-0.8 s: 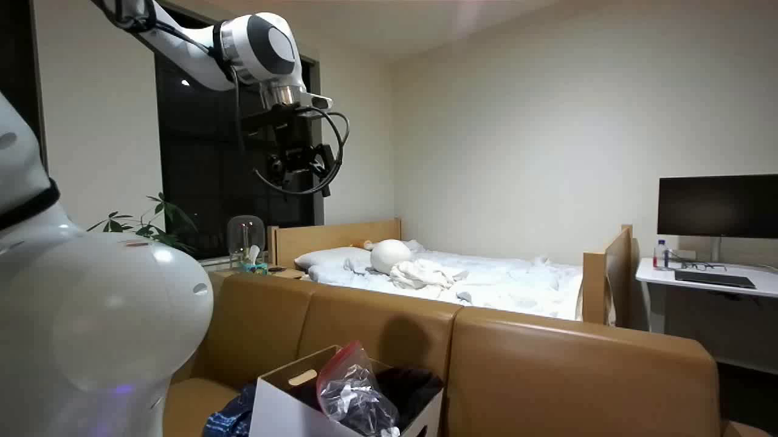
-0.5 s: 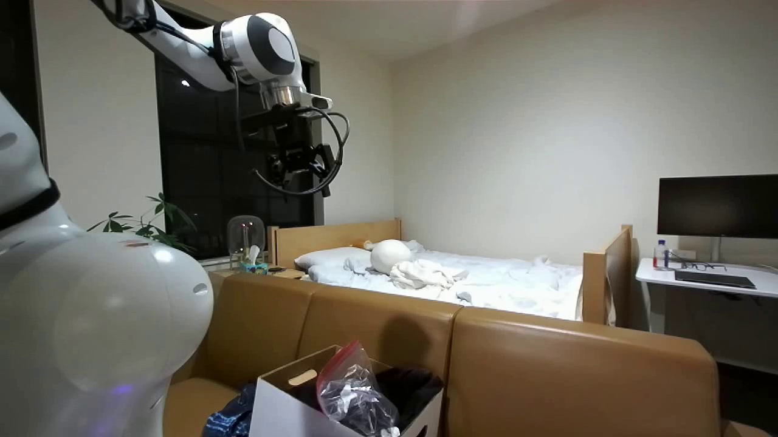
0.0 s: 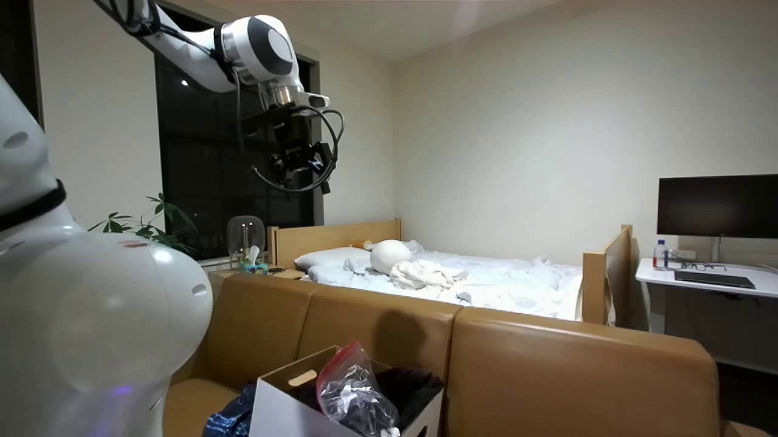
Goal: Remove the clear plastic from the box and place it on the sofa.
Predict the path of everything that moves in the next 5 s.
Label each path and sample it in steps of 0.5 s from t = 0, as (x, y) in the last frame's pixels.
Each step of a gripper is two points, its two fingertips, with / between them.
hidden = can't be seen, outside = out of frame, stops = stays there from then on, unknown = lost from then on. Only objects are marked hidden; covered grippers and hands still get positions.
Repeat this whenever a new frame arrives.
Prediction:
clear plastic zip bag with cable: (356, 396) (356, 396) (356, 396) (356, 396) (356, 396) (357, 398) (350, 379) (337, 342) (324, 305) (361, 288) (433, 309)
gripper: (326, 194)/(294, 201) (339, 226)/(317, 230) (340, 267)/(320, 265) (344, 294)/(325, 291) (344, 365)/(325, 356) (363, 382)/(354, 377) (353, 378)/(351, 377) (354, 353)/(354, 353) (337, 281)/(337, 281) (371, 246)/(371, 246) (443, 270)/(443, 270)

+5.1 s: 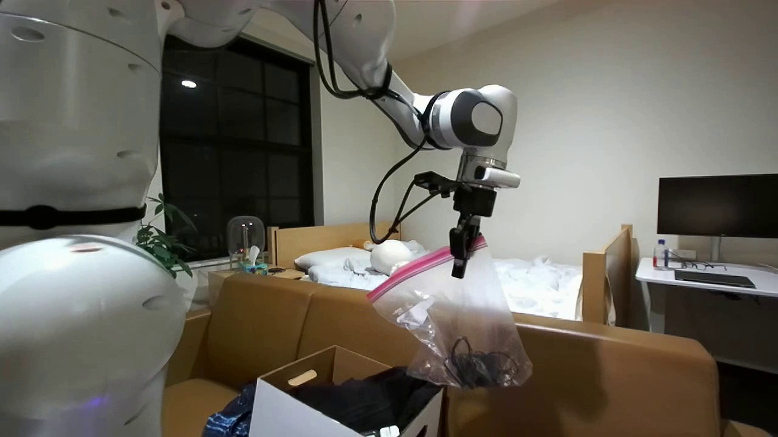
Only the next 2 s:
clear plastic zip bag with cable: (453, 317) (466, 412) hidden hidden hidden
gripper: (458, 278)/(458, 278) (480, 283)/(486, 278) (464, 278)/(475, 262) (399, 294)/(404, 274) (336, 324)/(341, 304)

